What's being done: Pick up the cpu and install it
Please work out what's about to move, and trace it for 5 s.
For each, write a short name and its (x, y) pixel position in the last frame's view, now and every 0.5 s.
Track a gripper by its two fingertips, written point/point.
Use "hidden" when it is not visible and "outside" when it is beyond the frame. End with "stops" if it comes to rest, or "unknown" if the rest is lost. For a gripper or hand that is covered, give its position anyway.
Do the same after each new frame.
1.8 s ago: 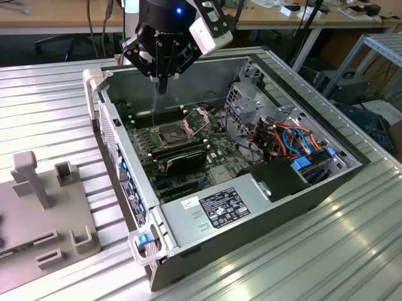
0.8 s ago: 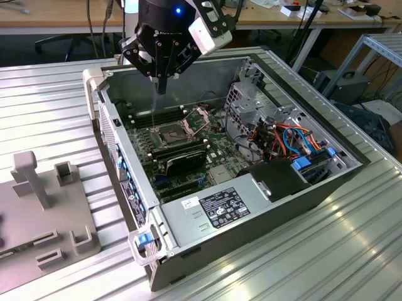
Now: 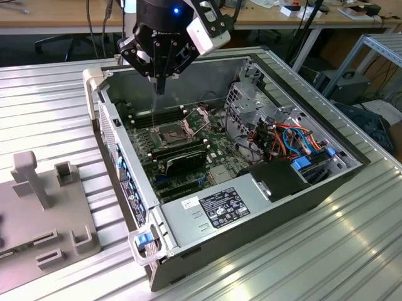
gripper: (159, 92)/(159, 92) (158, 92)/(158, 92) (157, 92)/(157, 92) (156, 93)/(156, 93) (156, 93)/(156, 93) (155, 93)/(154, 93) (152, 93)/(151, 93) (151, 93)/(150, 94) (150, 94)/(150, 94) (148, 94)/(148, 94) (147, 94)/(146, 94)

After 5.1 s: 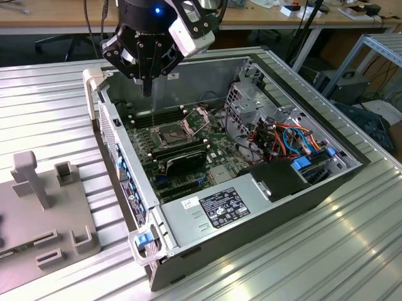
gripper: (146, 94)/(146, 94) (144, 95)/(144, 95) (142, 95)/(142, 95) (141, 95)/(140, 95) (140, 95)/(139, 95) (139, 95)/(138, 96) (137, 96)/(137, 96) (135, 96)/(135, 96) (134, 96)/(133, 96) (131, 97)/(131, 97) (129, 97)/(128, 97)

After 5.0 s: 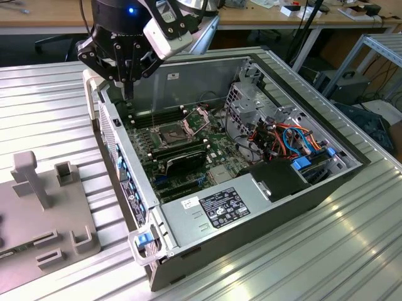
gripper: (129, 97)/(128, 97) (128, 97)/(128, 97) (128, 97)/(127, 97) (126, 98)/(125, 98) (122, 98)/(121, 98) (119, 99)/(118, 99) (115, 99)/(115, 99) (112, 100)/(112, 100) (110, 100)/(110, 100) (108, 101)/(108, 101) (106, 101)/(105, 101)

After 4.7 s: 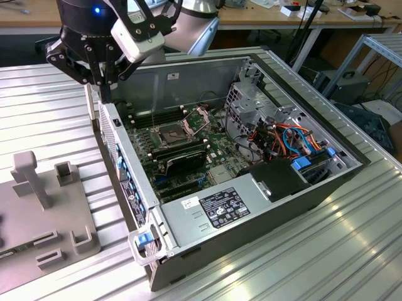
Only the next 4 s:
gripper: (107, 101)/(107, 101) (105, 101)/(105, 101) (103, 101)/(102, 102) (101, 102)/(100, 102) (99, 102)/(99, 102) (99, 102)/(99, 102) (94, 103)/(94, 103) (90, 104)/(89, 104) (86, 104)/(85, 104)

